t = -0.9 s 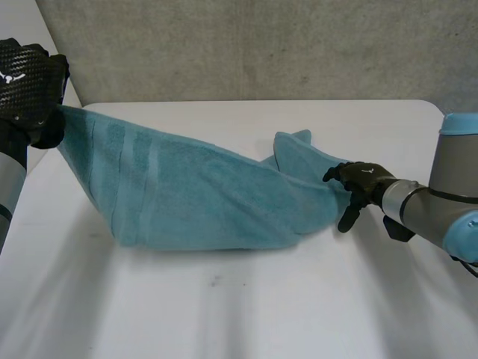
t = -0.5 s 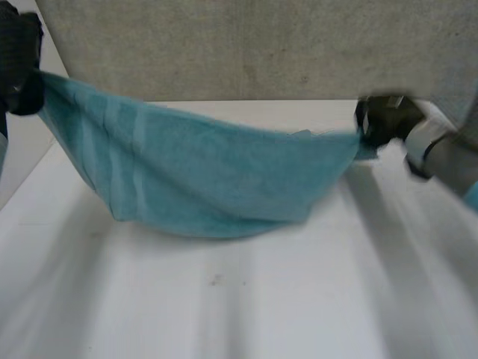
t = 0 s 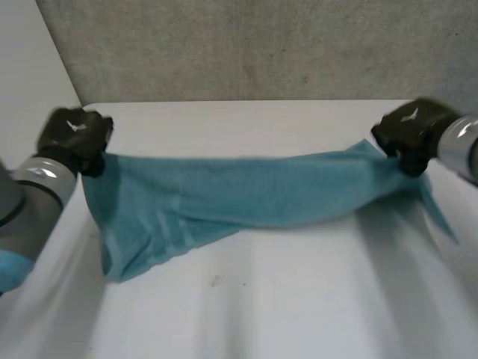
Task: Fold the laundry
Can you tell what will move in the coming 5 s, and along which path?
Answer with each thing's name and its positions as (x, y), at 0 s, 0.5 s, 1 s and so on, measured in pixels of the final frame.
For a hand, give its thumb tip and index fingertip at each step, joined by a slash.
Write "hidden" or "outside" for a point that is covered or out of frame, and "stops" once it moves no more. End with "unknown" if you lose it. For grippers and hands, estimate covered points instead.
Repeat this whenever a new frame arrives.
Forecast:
teal towel: (246, 197) (250, 69) (261, 177) (258, 172) (254, 180) (254, 180) (254, 180) (254, 180) (268, 186) (275, 205) (278, 197)
left robot hand: (100, 156)/(105, 147) outside (103, 157)/(103, 148) (70, 149)/(67, 140) (70, 151)/(67, 143) (72, 154)/(69, 146) (72, 155)/(70, 147) (72, 156)/(70, 147) (75, 175)/(75, 167) (65, 214)/(72, 202) (88, 192)/(97, 159)
right robot hand: (406, 169)/(390, 155) outside (389, 211)/(370, 191) (403, 235)/(393, 184) (400, 247)/(390, 214) (397, 241)/(389, 215) (394, 240)/(390, 217) (396, 233)/(391, 216) (451, 218)/(444, 204) (477, 242)/(477, 224) (467, 208)/(465, 174)

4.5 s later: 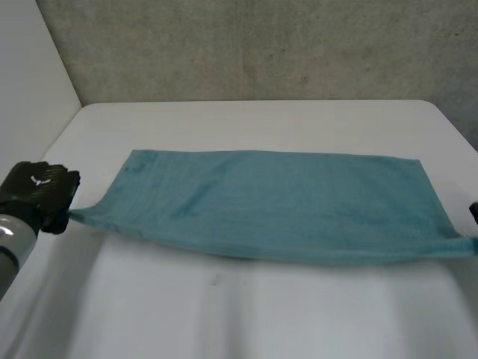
teal towel: (275, 205) (278, 197) (280, 188) (282, 182) (282, 182) (282, 181) (325, 191) (262, 189) (255, 189) (248, 189) (240, 189)
left robot hand: (65, 214)/(72, 202) (88, 192)/(97, 159) (111, 170)/(121, 116) (131, 158)/(141, 89) (138, 191)/(140, 121) (140, 194)/(143, 125) (137, 191)/(140, 121) (136, 190)/(140, 120) (149, 185)/(156, 116) (167, 177)/(176, 107) (185, 169)/(195, 98)
right robot hand: (477, 242)/(477, 224) (467, 208)/(465, 174) (456, 175)/(453, 125) (446, 159)/(442, 102) (445, 215)/(437, 184) (454, 203)/(453, 190) (465, 136)/(462, 127) (226, 174)/(212, 149) (290, 175)/(276, 112) (281, 173)/(268, 109) (273, 170)/(259, 107)

